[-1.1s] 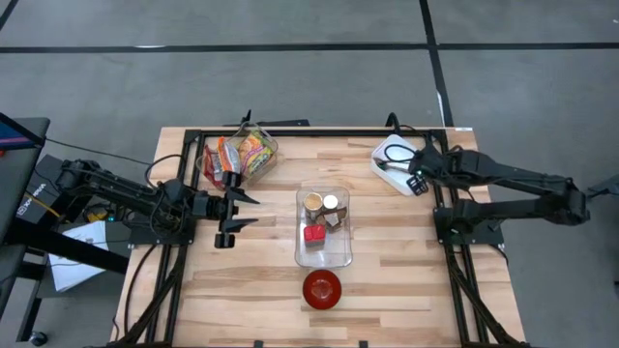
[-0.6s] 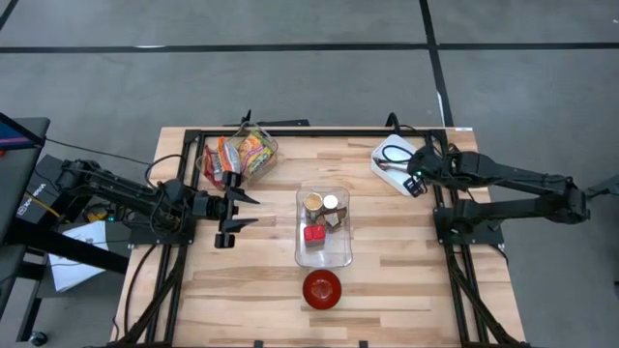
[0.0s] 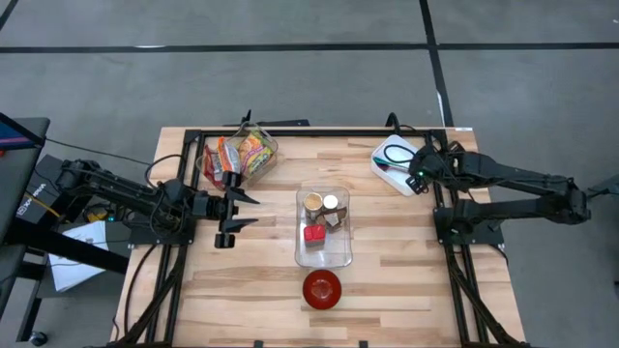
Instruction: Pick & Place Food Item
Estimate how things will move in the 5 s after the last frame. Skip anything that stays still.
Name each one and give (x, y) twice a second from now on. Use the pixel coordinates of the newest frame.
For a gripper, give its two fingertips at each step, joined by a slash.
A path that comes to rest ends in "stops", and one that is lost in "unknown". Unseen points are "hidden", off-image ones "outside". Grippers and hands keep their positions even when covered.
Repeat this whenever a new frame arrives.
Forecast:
robot's left gripper: (260, 205)/(258, 220) (260, 205)/(258, 220) (260, 205)/(258, 220) (264, 200)/(264, 215) (271, 190)/(273, 203) (271, 194)/(271, 195) (249, 191)/(249, 191) (237, 197)/(237, 197) (240, 188)/(240, 188) stops
robot's right gripper: (420, 165)/(431, 156) (411, 184)/(419, 175) (398, 194)/(400, 190) (379, 201)/(379, 201) (378, 202)/(378, 202) (377, 200)/(377, 200) (377, 203)/(377, 203) (377, 203)/(377, 203) (375, 211)/(375, 211) (377, 196)/(377, 196) (392, 196)/(392, 196)

